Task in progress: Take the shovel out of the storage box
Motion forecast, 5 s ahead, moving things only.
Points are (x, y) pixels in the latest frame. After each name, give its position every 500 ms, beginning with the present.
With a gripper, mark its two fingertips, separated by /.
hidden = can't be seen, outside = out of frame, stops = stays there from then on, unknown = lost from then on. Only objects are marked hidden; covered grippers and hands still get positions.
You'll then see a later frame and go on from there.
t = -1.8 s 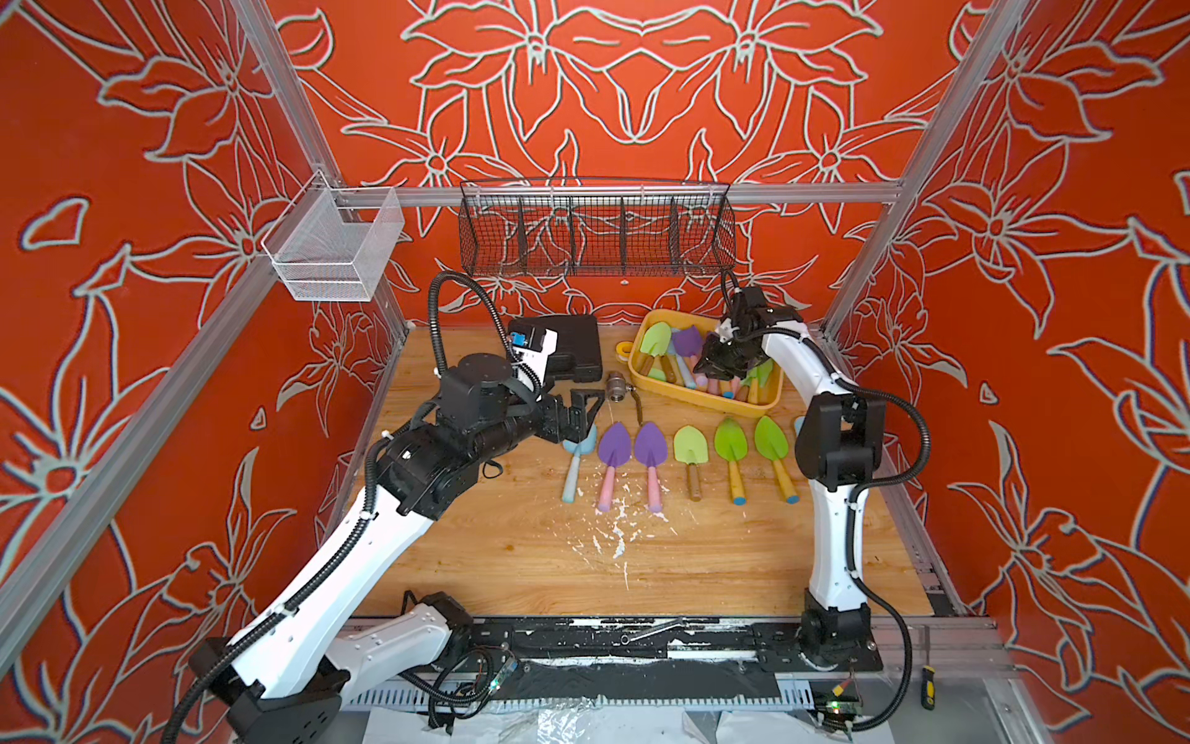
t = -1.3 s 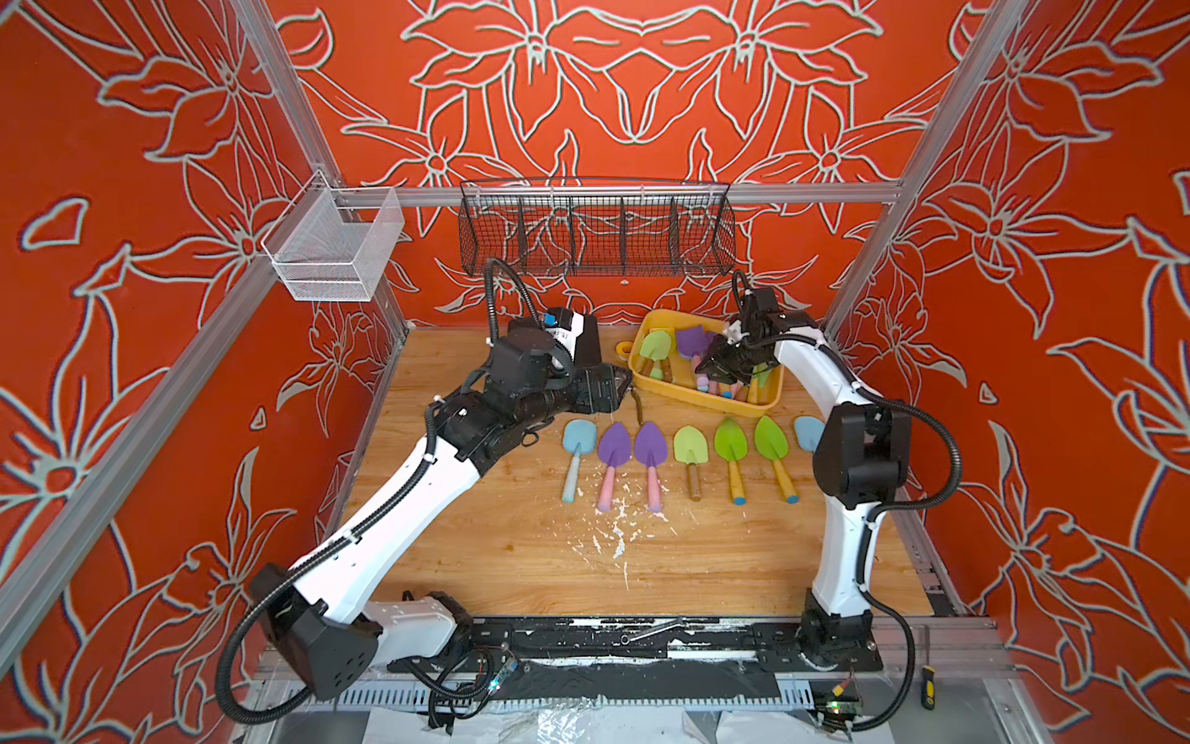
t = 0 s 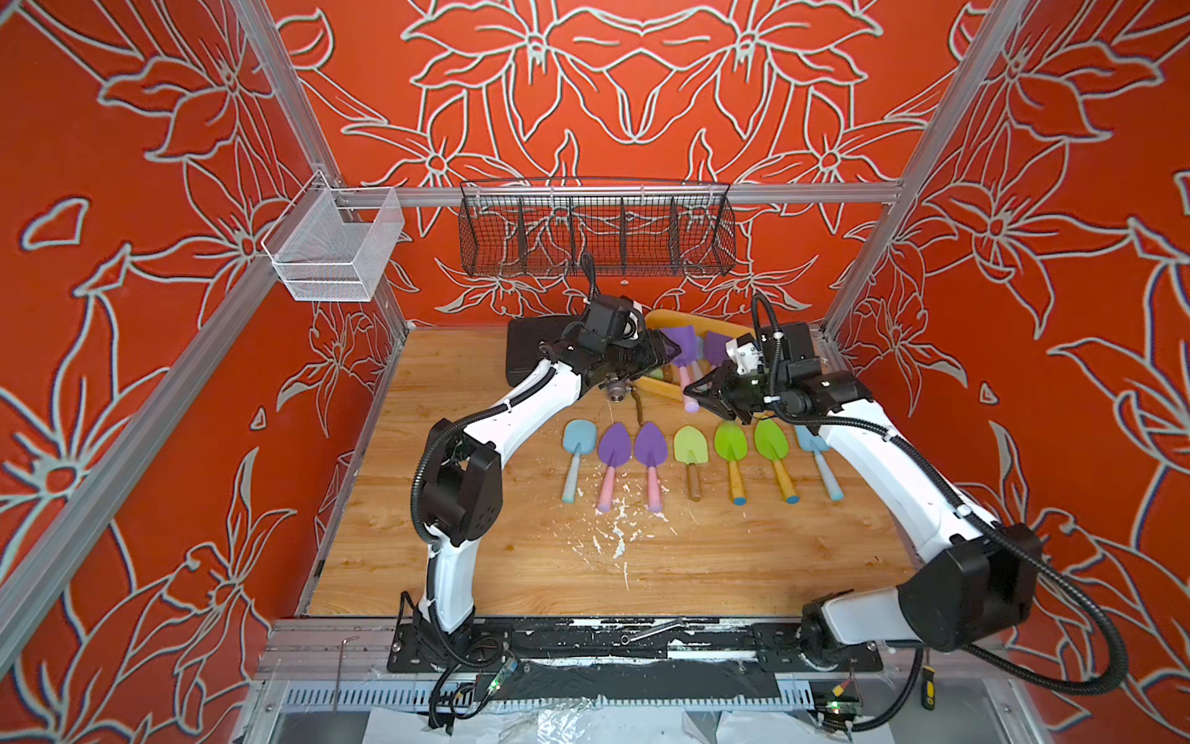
purple square shovel with pink handle: (684, 365) (677, 372) (675, 375) (651, 384) (587, 417) (547, 443) (539, 456) stops
left gripper: (681, 346)/(667, 363) (667, 350)/(662, 359) (664, 353)/(660, 360) (640, 361)/(638, 368) (577, 391)/(575, 399) (539, 418)/(537, 425) (531, 432)/(529, 439) stops
right gripper: (684, 389)/(695, 396) (677, 396)/(688, 404) (675, 398)/(691, 411) (687, 382)/(712, 402) (701, 375)/(729, 397) (705, 377)/(734, 399) (702, 380)/(732, 400) (695, 382)/(728, 404) stops

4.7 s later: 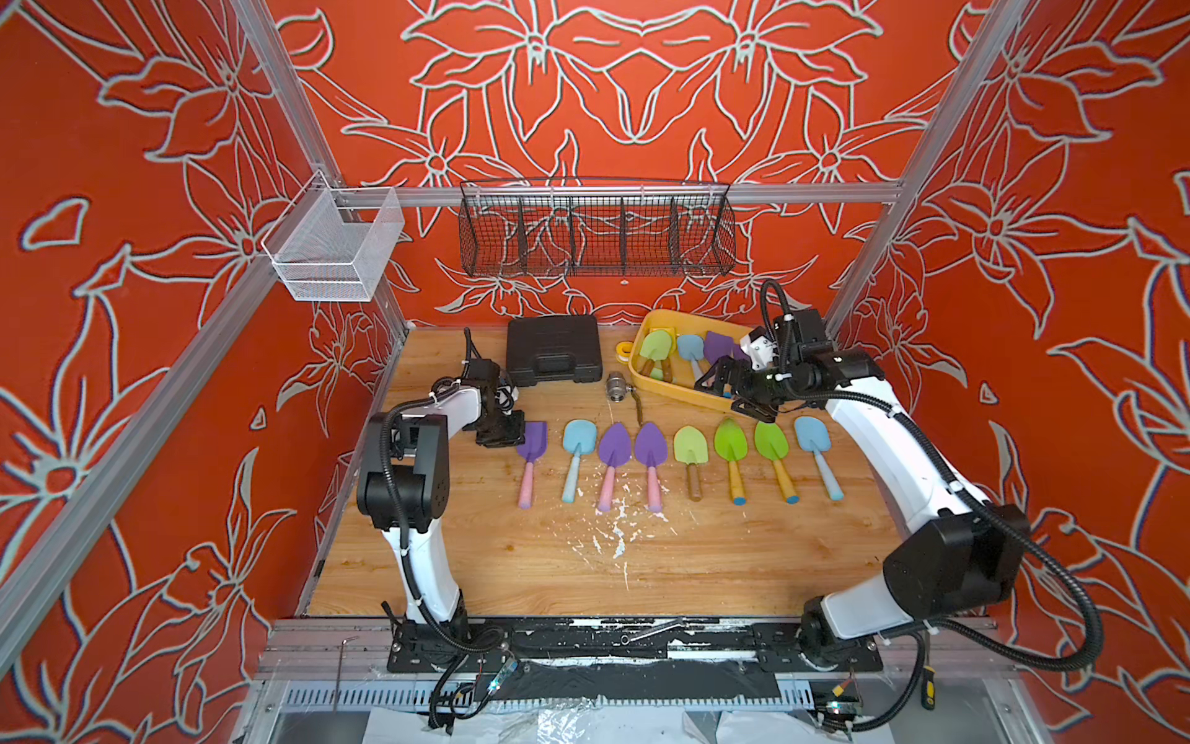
left gripper: (526, 433)/(524, 441) (526, 432)/(524, 440) (528, 432)/(526, 439) (534, 430)/(532, 439) (526, 407)/(526, 432) (545, 399)/(540, 427) (563, 390)/(555, 423) (571, 383)/(562, 420) (571, 380)/(562, 416) (575, 374)/(567, 411) (582, 370)/(575, 407)
right gripper: (694, 385)/(729, 407) (695, 387)/(730, 410) (695, 391)/(731, 413) (697, 394)/(733, 417) (705, 392)/(740, 417) (712, 385)/(741, 403) (719, 377)/(743, 389) (722, 374)/(742, 383) (724, 379)/(741, 386) stops

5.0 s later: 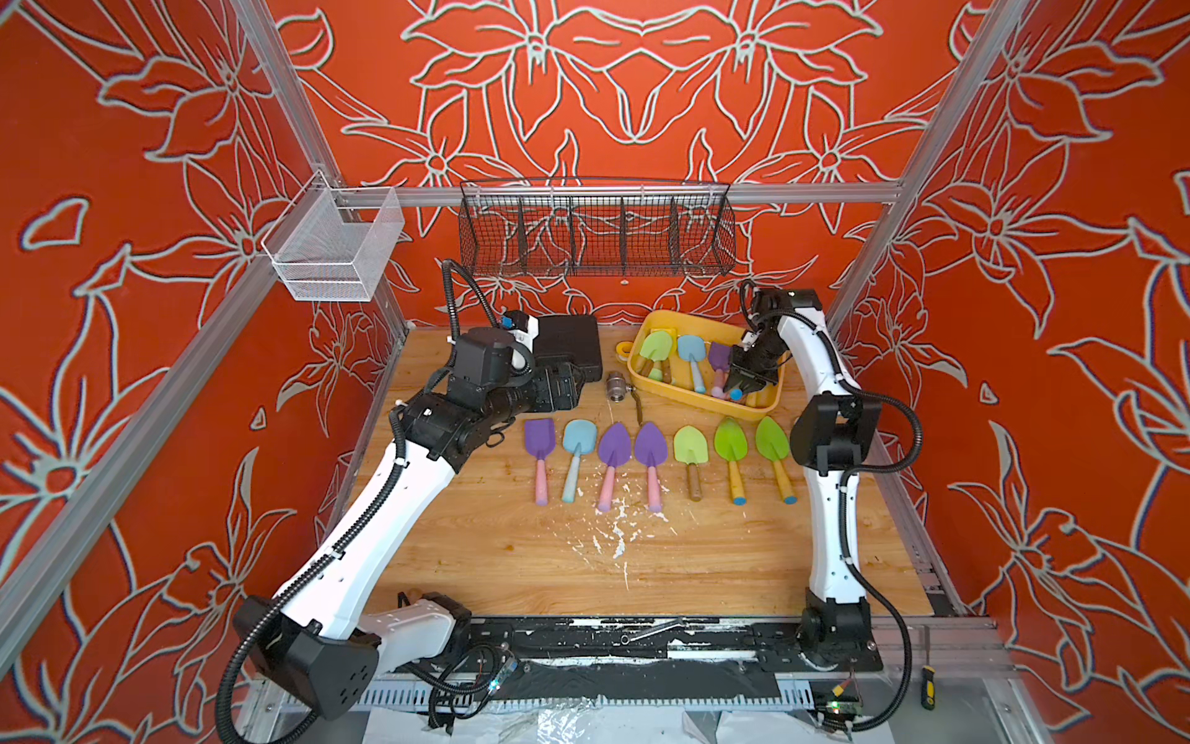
yellow shovel with blue-tipped handle: (742, 363) (745, 360) (752, 358) (761, 357) (740, 373) (707, 389) (691, 395) (684, 400) (662, 411) (586, 430) (515, 451)
left gripper: (582, 370)/(575, 407) (585, 369)/(577, 404) (590, 368)/(582, 404) (597, 368)/(588, 404) (660, 360)/(645, 388) (692, 367)/(675, 387) (688, 376)/(677, 389) (676, 379)/(671, 387) (650, 388)/(646, 396) (573, 408)/(571, 415) (505, 426)/(503, 433)
right gripper: (733, 379)/(746, 385) (737, 379)/(751, 382) (746, 379)/(761, 381) (757, 379)/(772, 379) (737, 400)/(751, 404) (702, 421)/(716, 427) (685, 430)/(700, 435) (679, 434)/(694, 441) (667, 421)/(688, 433) (675, 394)/(699, 409) (683, 385)/(708, 397)

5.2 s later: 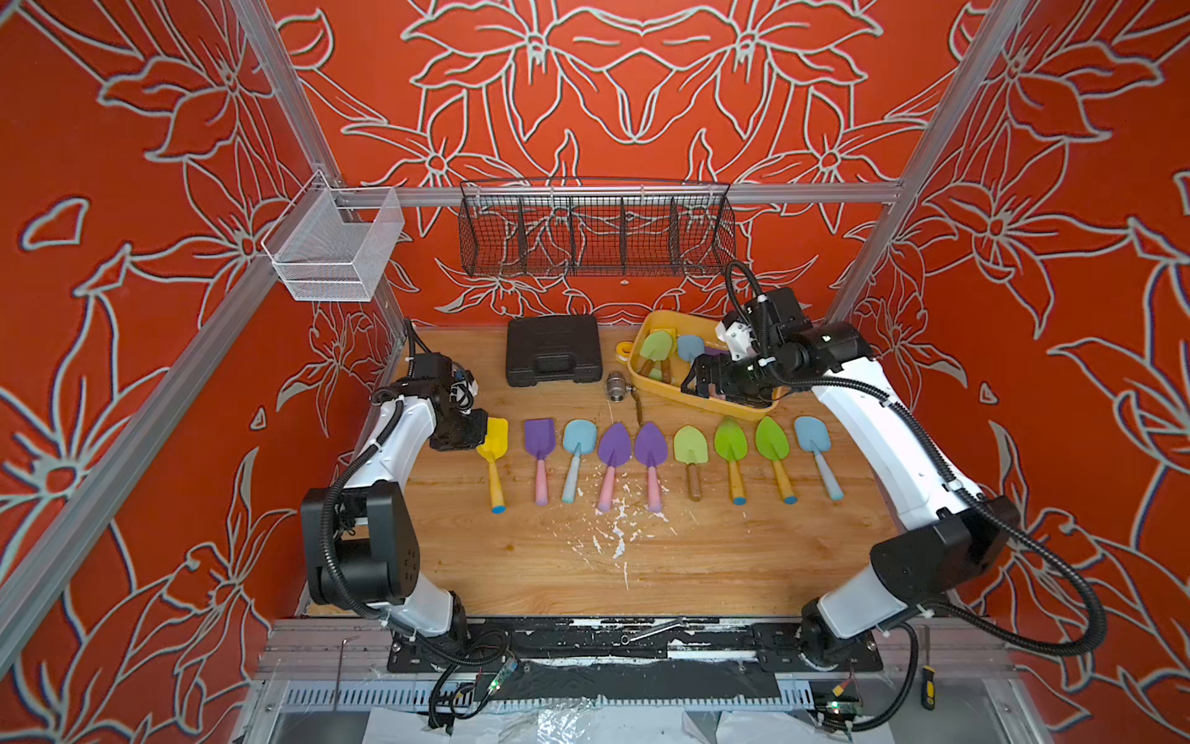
left gripper: (487, 432)/(485, 439) (487, 435)/(483, 443) (493, 434)/(489, 441) (498, 434)/(494, 442) (500, 435)/(496, 445) (480, 368)/(482, 392) (492, 353)/(494, 385) (504, 337)/(506, 379) (524, 333)/(527, 378) (583, 336)/(576, 376) (651, 332)/(638, 362)
right gripper: (682, 387)/(708, 396) (681, 389)/(708, 396) (679, 392)/(708, 396) (679, 392)/(709, 396) (681, 392)/(710, 396) (714, 378)/(742, 385) (712, 381)/(736, 387) (709, 384)/(731, 390) (710, 383)/(727, 388) (715, 369)/(729, 375) (713, 365)/(726, 371)

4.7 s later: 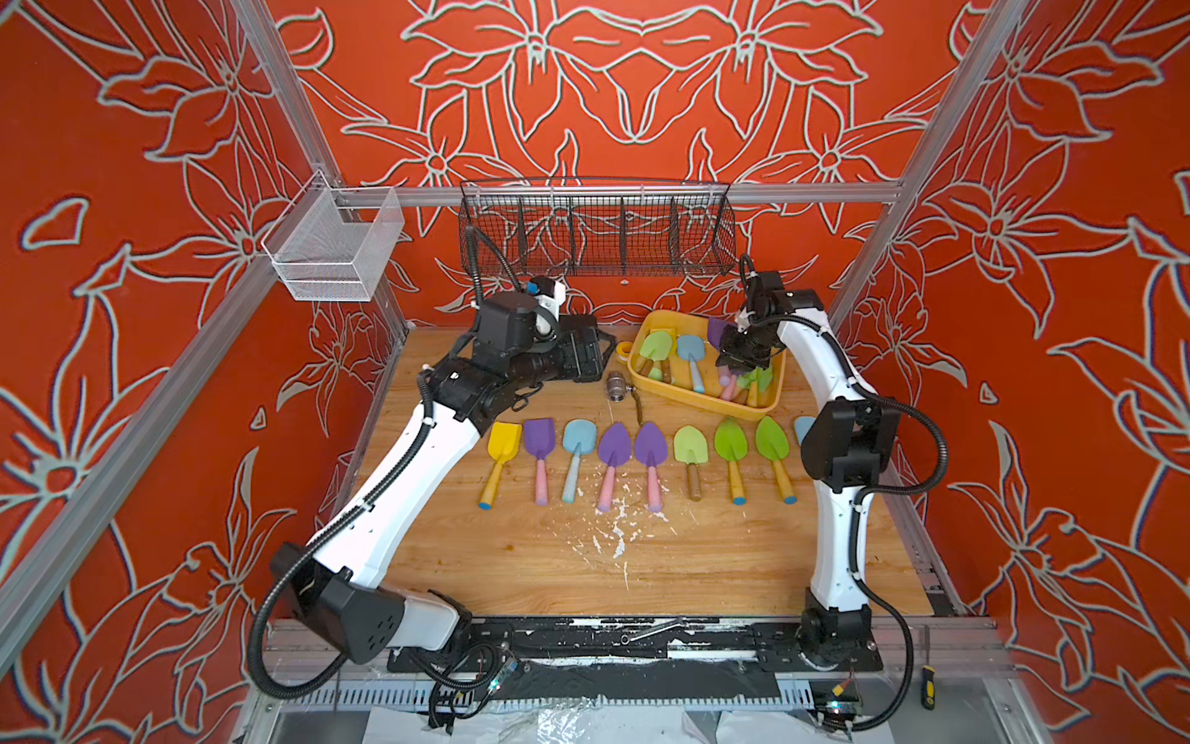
purple square shovel with pink handle: (721, 348) (713, 352) (698, 369) (689, 377) (678, 389) (650, 402) (548, 422) (479, 450) (460, 457) stops
left gripper: (615, 337)/(602, 374) (676, 330)/(661, 354) (694, 338)/(681, 356) (683, 356)/(675, 367) (671, 367)/(666, 375) (644, 374)/(640, 382) (541, 394)/(538, 401) (478, 419)/(475, 427) (465, 427)/(461, 434) stops
right gripper: (718, 361)/(731, 366) (709, 368)/(722, 373) (695, 386)/(708, 392) (684, 395)/(697, 402) (674, 394)/(697, 405) (669, 384)/(701, 401) (687, 371)/(717, 386) (692, 373)/(727, 386) stops

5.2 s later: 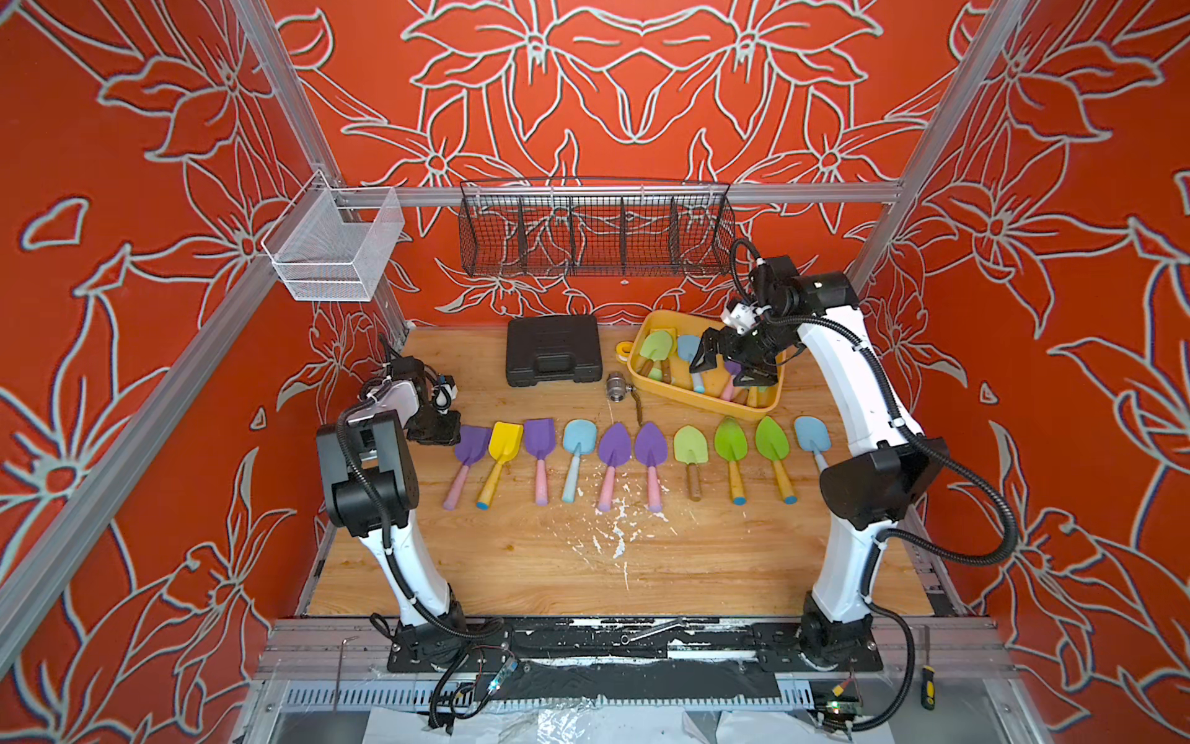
light blue shovel: (694, 357) (694, 357) (694, 357) (696, 353) (704, 342) (714, 335) (694, 357) (682, 370) (676, 379) stops
left gripper: (461, 430)/(459, 443) (452, 359)/(454, 391) (540, 357)/(540, 395) (570, 353)/(565, 392) (602, 341)/(593, 375) (641, 329)/(628, 356) (689, 342)/(673, 360) (684, 353)/(675, 364) (672, 361)/(666, 369) stops
right gripper: (692, 368)/(731, 383) (708, 379)/(738, 389) (690, 381)/(715, 387) (692, 380)/(710, 385) (698, 369)/(714, 375) (706, 364)/(720, 369) (685, 393)/(699, 399) (673, 407)/(688, 414) (664, 411)/(686, 424) (684, 374)/(704, 392) (694, 353)/(710, 374)

